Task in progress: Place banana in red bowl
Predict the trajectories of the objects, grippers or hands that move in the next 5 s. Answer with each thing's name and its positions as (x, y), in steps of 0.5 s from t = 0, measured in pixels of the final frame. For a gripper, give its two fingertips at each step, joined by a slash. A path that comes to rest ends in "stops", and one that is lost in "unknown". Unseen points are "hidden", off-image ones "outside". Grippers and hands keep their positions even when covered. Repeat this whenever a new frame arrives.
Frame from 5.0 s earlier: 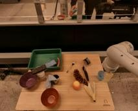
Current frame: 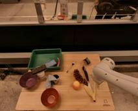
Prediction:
yellow banana: (90, 91) (90, 91) (89, 90) (89, 90) (89, 89) (88, 89) (88, 89) (88, 88) (87, 88) (87, 87) (86, 87)
robot's right gripper: (99, 88)/(89, 75) (99, 88)/(87, 76) (98, 89)/(86, 77) (98, 89)/(85, 79) (97, 90)/(85, 80) (97, 91)/(84, 80) (96, 92)/(84, 81) (95, 92)/(84, 82) (95, 93)/(84, 82) (91, 91)/(86, 86) (90, 88)/(89, 87)

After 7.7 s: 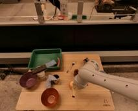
yellow banana: (74, 88) (68, 90) (66, 90) (58, 91) (52, 95) (49, 97) (49, 98) stops
robot's right gripper: (75, 88)/(74, 87) (69, 90)/(67, 89) (67, 90)/(65, 89) (59, 91)/(57, 90) (53, 94)/(52, 94) (56, 98)/(46, 96) (60, 99)/(43, 95) (60, 98)/(43, 94) stops

